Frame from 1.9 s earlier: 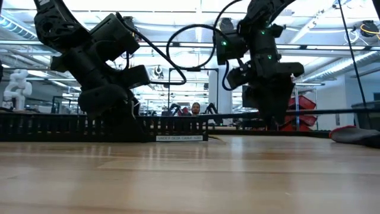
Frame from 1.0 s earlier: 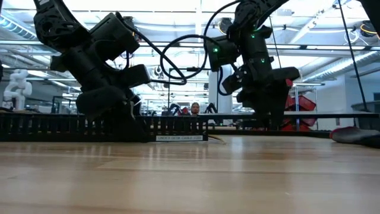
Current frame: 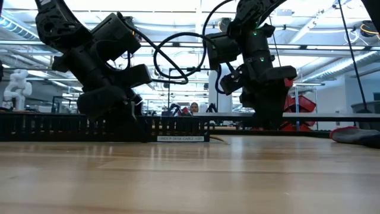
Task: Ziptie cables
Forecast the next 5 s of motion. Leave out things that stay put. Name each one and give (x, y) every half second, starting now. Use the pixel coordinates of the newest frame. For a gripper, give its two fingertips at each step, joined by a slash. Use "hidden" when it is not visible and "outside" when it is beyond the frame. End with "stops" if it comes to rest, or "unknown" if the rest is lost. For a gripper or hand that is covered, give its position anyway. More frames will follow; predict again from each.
black cable duct cover: (290, 117) (291, 115) (291, 113) (284, 122) (274, 128) (273, 135) (274, 140) (274, 140) (274, 140) (274, 140) (276, 122)
robot's left gripper: (149, 139)/(143, 144) (148, 139)/(143, 145) (149, 139)/(142, 145) (149, 138)/(144, 144) (149, 138)/(144, 144) (148, 139)/(144, 144) (148, 139)/(145, 143) (157, 134)/(149, 138) (178, 74)/(178, 69) (175, 94)/(177, 92) (175, 95)/(178, 94)
robot's right gripper: (273, 128)/(266, 129) (277, 124)/(268, 129) (279, 122)/(269, 128) (276, 124)/(271, 127) (273, 123)/(271, 124) (236, 98)/(231, 97) (252, 107)/(254, 99) (260, 109)/(265, 102) (261, 81)/(267, 75) (302, 121)/(296, 119) (314, 153)/(303, 149)

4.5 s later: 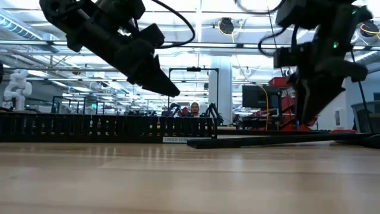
black cable duct cover: (274, 140) (276, 122) (278, 104) (280, 86) (272, 40) (272, 41) (272, 42) (268, 44) (253, 58) (245, 86) (249, 87)
grey work glove with red cuff: (360, 139) (362, 133) (364, 127) (366, 122) (363, 136) stops
robot's left gripper: (175, 94)/(177, 92) (175, 95)/(178, 94) (176, 94)/(179, 93) (175, 95)/(179, 92) (178, 82)/(175, 88) (184, 31)/(183, 36) (188, 16)/(184, 14) (188, 13)/(186, 12) (189, 14)/(189, 14) (198, 68)/(198, 67) (204, 63)/(204, 63)
robot's right gripper: (302, 121)/(296, 119) (314, 153)/(303, 149) (309, 152)/(308, 152) (310, 89)/(310, 89) (307, 35)/(307, 35) (300, 39)/(300, 39) (298, 39)/(298, 39) (295, 38)/(295, 38) (284, 43)/(284, 43) (250, 35)/(250, 33) (252, 77)/(249, 62)

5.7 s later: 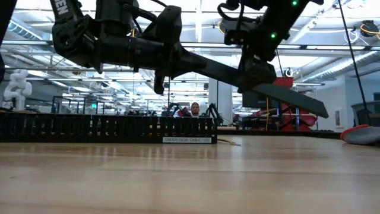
black cable duct cover: (255, 85) (255, 79) (257, 80) (256, 84) (252, 93) (275, 89) (274, 86) (267, 85) (265, 85) (268, 84) (272, 78)
robot's right gripper: (238, 91)/(237, 74) (232, 86)/(233, 72) (231, 84)/(231, 74) (239, 90)/(237, 84) (237, 81)/(236, 79) (239, 60)/(239, 57) (260, 19)/(260, 17) (261, 38)/(262, 38) (256, 72)/(256, 71) (243, 88)/(243, 66) (238, 85)/(239, 67)

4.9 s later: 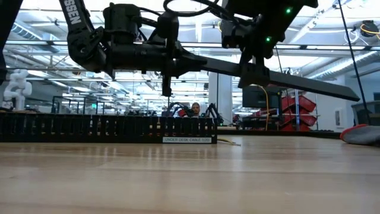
black cable duct cover: (272, 78) (273, 80) (274, 79) (278, 94) (283, 121) (285, 132) (284, 133) (284, 134) (284, 134) (283, 102) (266, 74)
robot's left gripper: (206, 59)/(206, 59) (206, 59)/(206, 59) (207, 61)/(208, 58) (206, 32)/(204, 19) (204, 62)/(201, 51) (186, 46)/(183, 37) (183, 74)/(182, 68) (182, 86)/(182, 81) (181, 89)/(181, 85) (180, 90)/(182, 86) (190, 84)/(194, 77)
robot's right gripper: (238, 86)/(240, 66) (239, 86)/(239, 75) (241, 86)/(240, 76) (243, 84)/(241, 75) (252, 96)/(248, 91) (255, 110)/(254, 109) (257, 117)/(251, 115) (256, 135)/(248, 134) (257, 133)/(257, 133) (255, 94)/(255, 94) (248, 61)/(248, 61)

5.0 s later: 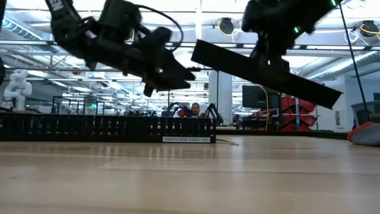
black cable duct cover: (266, 74) (264, 89) (264, 100) (263, 104) (263, 105) (263, 105) (263, 105) (270, 108) (272, 106) (268, 106) (263, 107)
robot's left gripper: (190, 84)/(194, 77) (185, 67)/(186, 56) (198, 79)/(197, 69) (195, 96)/(196, 96) (189, 82)/(192, 88) (198, 70)/(202, 75) (199, 77)/(200, 79) (199, 85)/(199, 85) (202, 75)/(202, 76) (203, 81)/(203, 81) (205, 75)/(205, 75)
robot's right gripper: (248, 61)/(248, 61) (253, 72)/(253, 72) (248, 90)/(248, 90) (248, 87)/(248, 87) (247, 91)/(247, 91) (247, 92)/(247, 92) (247, 92)/(247, 92) (234, 105)/(235, 99) (259, 63)/(250, 70) (251, 99)/(239, 106) (242, 88)/(232, 97)

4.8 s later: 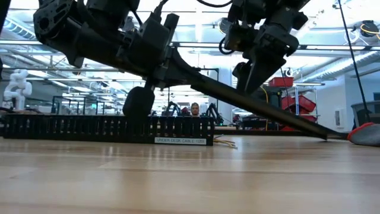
black cable duct cover: (264, 109) (262, 105) (262, 106) (265, 106) (270, 105) (276, 104) (283, 103) (276, 90) (273, 84) (284, 96) (292, 103)
robot's left gripper: (204, 78)/(204, 78) (204, 74)/(204, 74) (204, 75)/(204, 75) (205, 73)/(205, 73) (204, 75)/(204, 75) (204, 74)/(204, 74) (192, 78)/(194, 84) (171, 65)/(171, 65) (148, 79)/(146, 79) (142, 91)/(139, 90) (148, 106)/(137, 109)
robot's right gripper: (245, 94)/(235, 101) (233, 83)/(225, 89) (245, 88)/(235, 95) (244, 103)/(231, 108) (248, 109)/(238, 112) (248, 104)/(239, 107) (246, 108)/(240, 108) (236, 93)/(234, 91) (234, 81)/(232, 80) (246, 109)/(243, 106) (253, 120)/(248, 116)

